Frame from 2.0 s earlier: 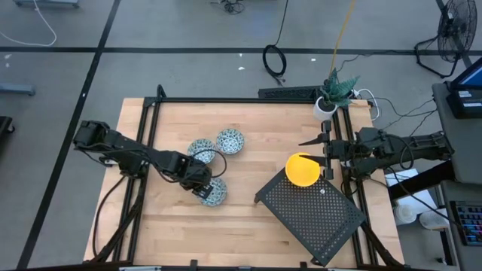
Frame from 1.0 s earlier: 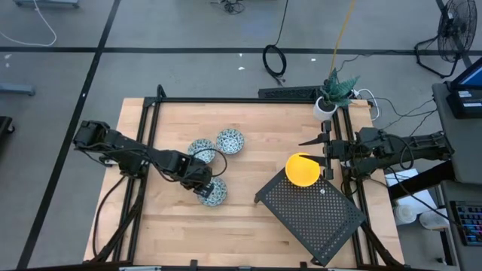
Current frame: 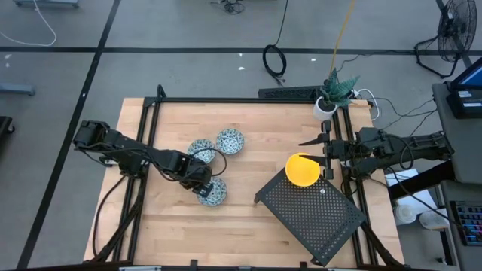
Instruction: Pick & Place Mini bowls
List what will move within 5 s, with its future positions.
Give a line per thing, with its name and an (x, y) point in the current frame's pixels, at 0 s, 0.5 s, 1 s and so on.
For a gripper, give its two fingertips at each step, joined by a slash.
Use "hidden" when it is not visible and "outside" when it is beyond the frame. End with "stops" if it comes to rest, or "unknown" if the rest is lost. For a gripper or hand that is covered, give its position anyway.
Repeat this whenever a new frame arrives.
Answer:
teal patterned mini bowl: (212, 192) (216, 189) (238, 152) (256, 120) (266, 104) (266, 104) (268, 106) (269, 111) (271, 121) (276, 139) (292, 186)
robot's left gripper: (195, 187)/(200, 190) (201, 186)/(201, 186) (226, 135)/(226, 135) (243, 108)/(244, 108) (252, 103)/(253, 104) (250, 97)/(250, 97) (255, 105)/(255, 106) (256, 111)/(256, 112) (257, 138)/(259, 142) (246, 153)/(245, 157) (237, 137)/(237, 141)
robot's right gripper: (301, 154)/(300, 146) (301, 154)/(300, 146) (297, 154)/(297, 145) (279, 149)/(280, 140) (270, 128)/(280, 114) (273, 126)/(283, 115) (277, 117)/(287, 107) (282, 109)/(283, 108) (284, 108)/(284, 108) (288, 124)/(288, 124) (298, 172)/(298, 171)

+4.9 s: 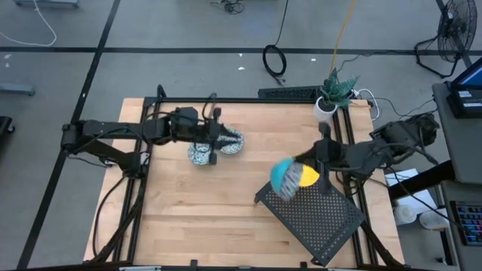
teal patterned mini bowl: (287, 178) (312, 217) (325, 229) (328, 226) (330, 223) stops
robot's right gripper: (294, 159)/(294, 159) (316, 203)/(316, 203) (328, 214)/(328, 213) (341, 211)/(341, 211) (339, 210)/(339, 210) (341, 211)/(341, 211) (339, 212)/(340, 211) (339, 212)/(340, 211) (343, 207)/(346, 205) (334, 179)/(335, 176) (318, 142)/(321, 138)

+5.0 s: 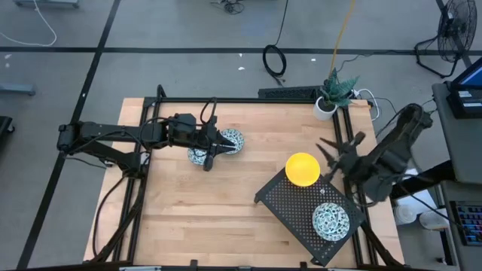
robot's left gripper: (236, 145)/(235, 149) (218, 125)/(221, 132) (188, 133)/(199, 142) (177, 144)/(188, 149) (181, 148)/(191, 153) (185, 148)/(194, 151) (187, 148)/(192, 150) stops
robot's right gripper: (318, 142)/(321, 138) (296, 150)/(300, 142) (292, 159)/(298, 143) stops

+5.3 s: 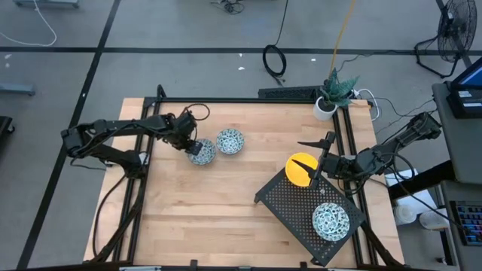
teal patterned mini bowl: (202, 151) (200, 151) (200, 151) (200, 151) (200, 151) (201, 153) (199, 150) (215, 141) (242, 133) (259, 127) (265, 125)
robot's left gripper: (189, 148)/(194, 151) (189, 149)/(193, 151) (190, 147)/(194, 148) (186, 148)/(191, 150) (186, 148)/(191, 150) (187, 149)/(191, 150) (189, 148)/(189, 148) (201, 129)/(201, 129) (228, 123)/(229, 123) (253, 125)/(253, 125) (257, 126)/(257, 127)
robot's right gripper: (293, 158)/(298, 142) (293, 158)/(298, 142) (293, 158)/(298, 142) (293, 158)/(298, 143) (293, 158)/(298, 143) (293, 158)/(298, 143) (293, 158)/(298, 143) (293, 158)/(298, 143) (285, 161)/(289, 145) (270, 145)/(278, 131) (273, 134)/(283, 123)

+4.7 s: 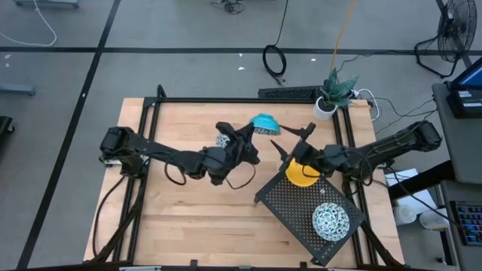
teal patterned mini bowl: (264, 125) (266, 125) (268, 125) (268, 129) (269, 134) (286, 131) (292, 142) (283, 167) (283, 215) (322, 197) (329, 207)
robot's left gripper: (254, 123)/(254, 123) (254, 125)/(254, 125) (257, 130)/(258, 131) (251, 143)/(251, 144) (244, 156)/(244, 158) (213, 125)/(214, 126) (209, 125)/(209, 126) stops
robot's right gripper: (271, 139)/(280, 126) (275, 133)/(283, 123) (281, 126)/(281, 125) (282, 126)/(282, 126) (282, 127)/(282, 127) (299, 129)/(299, 129) (312, 135)/(312, 135) (300, 155)/(300, 155) (288, 195)/(288, 195) (326, 182)/(326, 182) (338, 200)/(338, 200)

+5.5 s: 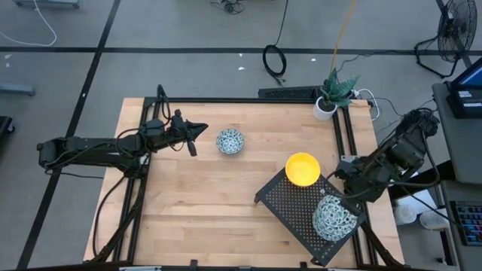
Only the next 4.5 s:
robot's right gripper: (344, 201)/(344, 201) (342, 205)/(342, 205) (339, 208)/(339, 208) (339, 208)/(339, 208) (339, 208)/(339, 208) (338, 211)/(338, 210) (336, 210)/(338, 208) (339, 208)/(341, 205) (341, 197)/(343, 194) (321, 165)/(322, 160)

